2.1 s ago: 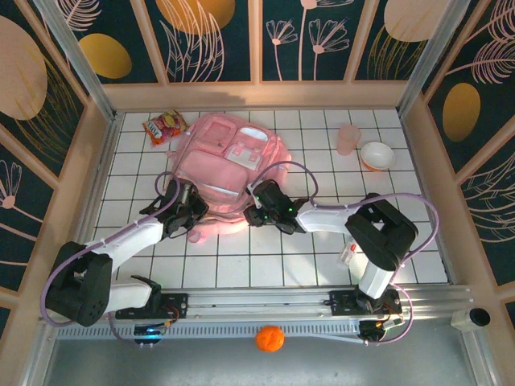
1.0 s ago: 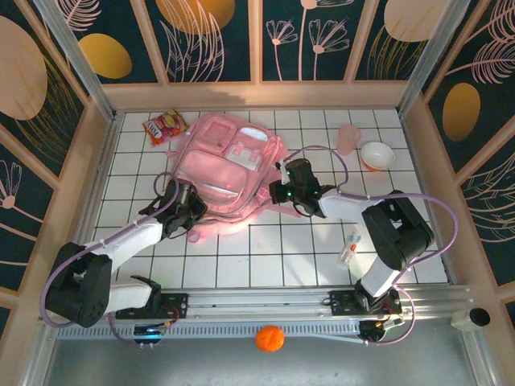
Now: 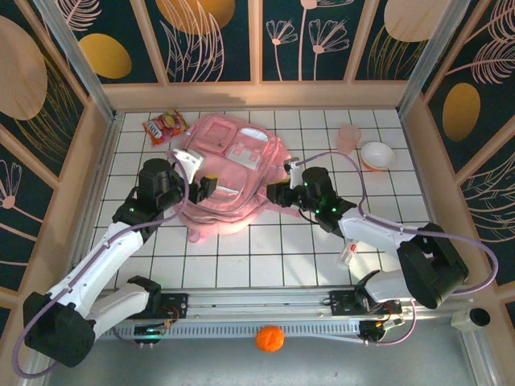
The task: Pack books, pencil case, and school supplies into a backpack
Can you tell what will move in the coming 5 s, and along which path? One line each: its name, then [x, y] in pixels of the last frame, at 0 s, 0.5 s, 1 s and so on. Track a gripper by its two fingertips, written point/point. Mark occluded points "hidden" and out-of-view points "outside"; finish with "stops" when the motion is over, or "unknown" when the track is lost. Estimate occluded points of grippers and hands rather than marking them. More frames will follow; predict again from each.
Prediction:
robot's left gripper: [200, 166]/[216, 176] [223, 184]/[227, 207] [225, 189]/[228, 205] [224, 186]/[224, 186] [222, 185]/[222, 185] stops
robot's right gripper: [266, 187]/[274, 184] [266, 189]/[274, 186] [266, 188]/[274, 185] [267, 196]/[274, 192] [252, 197]/[259, 192] [256, 188]/[256, 187] [264, 184]/[269, 182] [264, 195]/[270, 185] [255, 193]/[260, 182] [251, 185]/[256, 176] [256, 177]/[256, 177]

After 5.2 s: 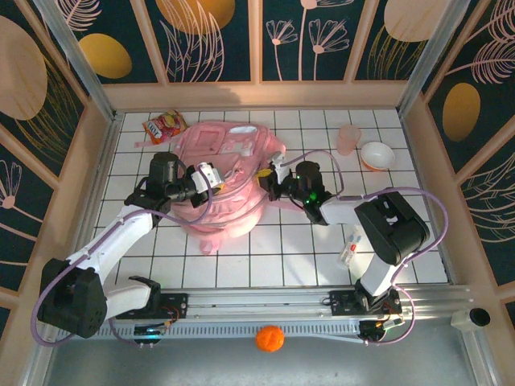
robot's left gripper: [222, 181]/[223, 181] [222, 182]/[222, 182] [220, 184]/[220, 184] [222, 187]/[222, 187] [225, 191]/[225, 191] [227, 196]/[227, 196] [229, 193]/[229, 193] [232, 192]/[232, 192] stops
robot's right gripper: [258, 174]/[258, 174] [259, 170]/[259, 170] [259, 176]/[259, 176] [263, 177]/[263, 177] [264, 172]/[265, 172] [277, 179]/[285, 170] [266, 187]/[273, 175] [255, 189]/[259, 177] [247, 193]/[250, 180] [248, 188]/[248, 186] [250, 189]/[250, 189]

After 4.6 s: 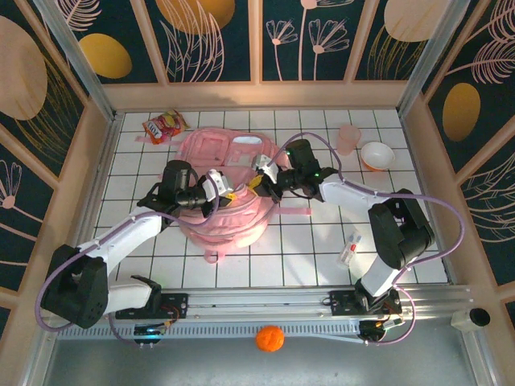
pink backpack: [230, 186] [230, 186] [230, 184] [233, 181] [235, 178] [235, 178] [239, 180] [241, 182] stops
robot's left gripper: [235, 194]/[235, 194] [236, 194]/[236, 194] [236, 191]/[236, 191] [240, 184]/[240, 184] [242, 186]/[242, 187] [240, 184]/[240, 185] [228, 175]/[238, 193] [236, 192]/[238, 196] [236, 191]/[236, 191] stops
robot's right gripper: [249, 188]/[249, 188] [249, 191]/[250, 187] [249, 188]/[249, 188] [255, 182]/[255, 182] [257, 184]/[257, 184] [257, 184]/[257, 184] [268, 187]/[268, 187] [264, 189]/[264, 189] [260, 186]/[261, 186] [259, 192]/[263, 190] [280, 187]/[287, 183]

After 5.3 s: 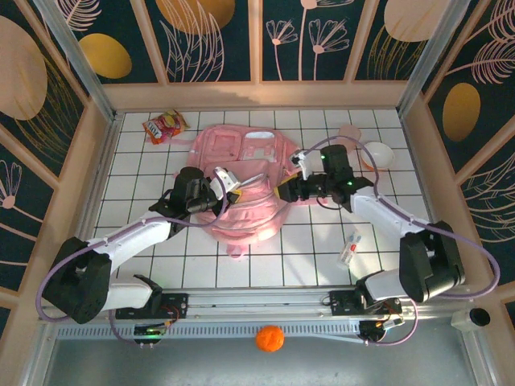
pink backpack: [245, 183] [244, 183] [243, 182] [242, 182] [243, 181] [243, 181] [245, 180] [251, 181] [254, 182] stops
robot's left gripper: [241, 191]/[241, 191] [241, 191]/[241, 191] [240, 190]/[240, 191] [237, 186]/[238, 186] [232, 160]/[247, 176] [217, 171]/[227, 193] [224, 189]/[224, 189] [245, 190]/[245, 190] [228, 176]/[238, 194] [239, 193]/[239, 193] [235, 180]/[243, 197]
robot's right gripper: [275, 190]/[281, 183] [267, 191]/[272, 186] [265, 183]/[266, 182] [256, 188]/[256, 188] [256, 188]/[256, 188] [260, 190]/[260, 190] [260, 187]/[260, 187] [249, 191]/[249, 191] [257, 191]/[257, 191] [256, 191]/[256, 191] [248, 196]/[255, 193]

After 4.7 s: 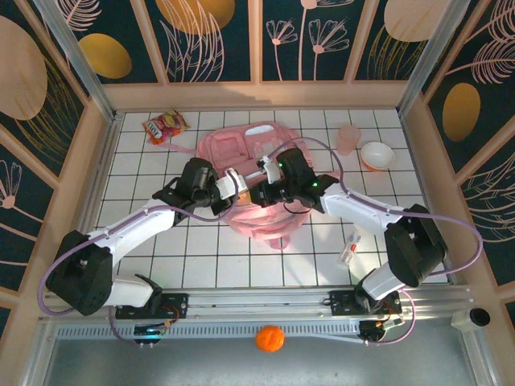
small clear pencil case: [349, 249] [349, 249] [349, 249] [349, 249] [349, 249] [350, 248] [347, 219] [342, 198] [336, 181] [295, 186] [278, 192]
robot's left gripper: [241, 192]/[241, 193] [232, 164]/[246, 193] [233, 160]/[251, 186] [235, 165]/[253, 190] [238, 168]/[256, 192] [241, 169]/[258, 192] [258, 174]/[271, 196] [263, 173]/[275, 192] [268, 178]/[269, 178] [259, 174]/[259, 174] [259, 173]/[259, 173]
robot's right gripper: [247, 197]/[247, 197] [278, 181]/[289, 181] [335, 231]/[351, 241] [337, 237]/[354, 248] [345, 231]/[362, 244] [345, 241]/[356, 248] [344, 211]/[351, 216] [338, 177]/[345, 180] [334, 170]/[342, 169] [289, 191]/[293, 180] [275, 191]/[274, 182]

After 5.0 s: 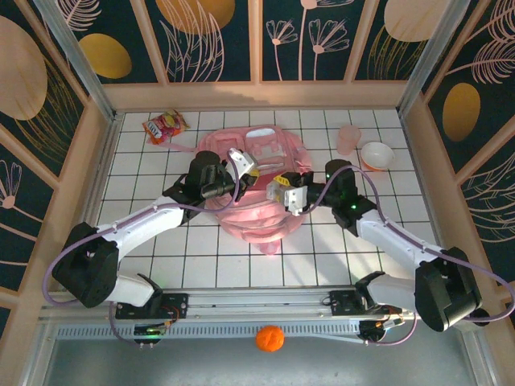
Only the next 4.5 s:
small clear pencil case: [278, 192] [277, 185] [274, 183] [271, 181] hidden hidden hidden hidden hidden hidden
robot's left gripper: [259, 173]/[259, 173] [259, 171]/[259, 172] [258, 171]/[258, 171] [256, 170]/[257, 170] [257, 170]/[257, 170] [254, 164]/[261, 173] [224, 171]/[230, 199] [227, 181]/[229, 205] [234, 190]/[235, 201] [235, 206]/[235, 206]
robot's right gripper: [275, 192]/[275, 182] [273, 185]/[273, 176] [269, 186]/[268, 170] [268, 189]/[268, 170] [274, 192]/[276, 174] [264, 192]/[272, 177] [268, 189]/[278, 184] [271, 194]/[281, 191] [280, 195]/[290, 195] [281, 192]/[290, 193]

